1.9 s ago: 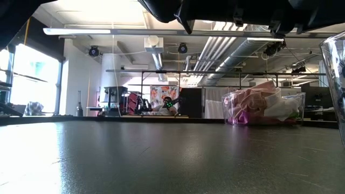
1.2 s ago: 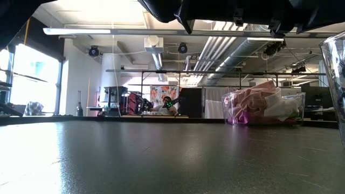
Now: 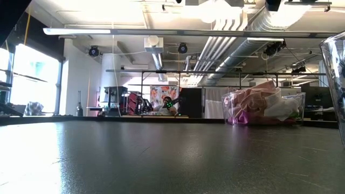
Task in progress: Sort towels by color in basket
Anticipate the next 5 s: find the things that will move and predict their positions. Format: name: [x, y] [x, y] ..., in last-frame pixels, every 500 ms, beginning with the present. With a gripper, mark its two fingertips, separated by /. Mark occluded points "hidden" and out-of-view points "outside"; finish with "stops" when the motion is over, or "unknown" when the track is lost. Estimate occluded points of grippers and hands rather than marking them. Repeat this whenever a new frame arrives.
clear plastic bin: [339, 86] [339, 86] [326, 87] stops
left gripper: outside outside outside outside outside outside outside outside [209, 46]/[212, 43] [140, 52]/[143, 48] outside
right gripper: outside outside outside outside outside outside outside outside outside [277, 64]/[284, 63] [265, 58]/[274, 56]

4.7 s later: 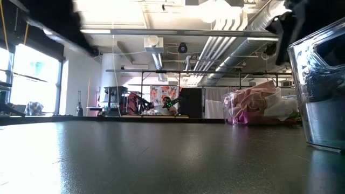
light teal towel: hidden hidden hidden hidden [92, 113] [125, 113] [159, 113] [207, 110] [257, 84] [265, 69] [259, 90]
left gripper: [94, 56]/[98, 52] outside outside outside [94, 85]/[99, 77] [108, 81]/[114, 73] [122, 78]/[128, 68] [120, 83]/[125, 76] [110, 101]/[114, 98] [126, 109]/[129, 105] [139, 99]/[144, 94]
right gripper: [277, 64]/[284, 63] [258, 54]/[267, 51] [247, 48]/[257, 45] [242, 59]/[253, 56] [229, 81]/[238, 81] [209, 95]/[217, 97] [189, 109]/[196, 113] [202, 109]/[209, 113] [247, 73]/[254, 76] [255, 60]/[261, 61] [251, 87]/[256, 88]

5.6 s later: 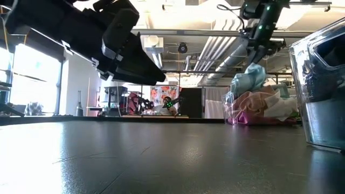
dark blue towel: [331, 66] [331, 66] [331, 66] [331, 66] [331, 66] [331, 66] [331, 66] [333, 65] [341, 64] stops
clear plastic bin: [326, 87] [326, 87] [326, 87] [326, 87] [326, 87] [326, 87] [326, 87] [328, 87] [335, 86] stops
light teal towel: [254, 85] [256, 91] [259, 96] [260, 92] [260, 95] [260, 94] stops
left gripper: [155, 84]/[164, 78] [154, 85]/[164, 80] [154, 86]/[163, 82] [154, 86]/[163, 82] [154, 87]/[164, 82] [155, 85]/[165, 79] [158, 81]/[167, 74] [167, 71]/[173, 61] [168, 52]/[170, 39] [145, 51]/[147, 40] [121, 49]/[123, 40]
right gripper: [247, 66]/[252, 66] [250, 85]/[254, 85] [259, 96]/[263, 96] [264, 79]/[268, 79] [263, 96]/[267, 96] [281, 83]/[287, 84] [298, 67]/[306, 69] outside outside outside [276, 20]/[286, 50]

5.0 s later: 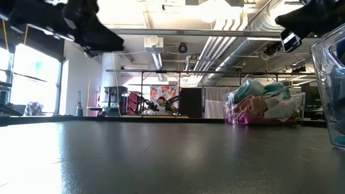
left gripper: [121, 49]/[123, 40] [102, 47]/[101, 38] [87, 45]/[84, 36] [88, 46]/[85, 39] [88, 48]/[86, 42] [88, 48]/[86, 43] [88, 48]/[86, 43] [88, 47]/[85, 41] stops
right gripper: [276, 20]/[286, 50] [291, 18]/[291, 54] [305, 21]/[294, 60] [289, 36]/[290, 67] [273, 52]/[285, 75] [270, 56]/[285, 78] [271, 54]/[286, 78] [273, 50]/[286, 74] [274, 45]/[286, 70] [274, 44]/[286, 68] [274, 44]/[286, 67]

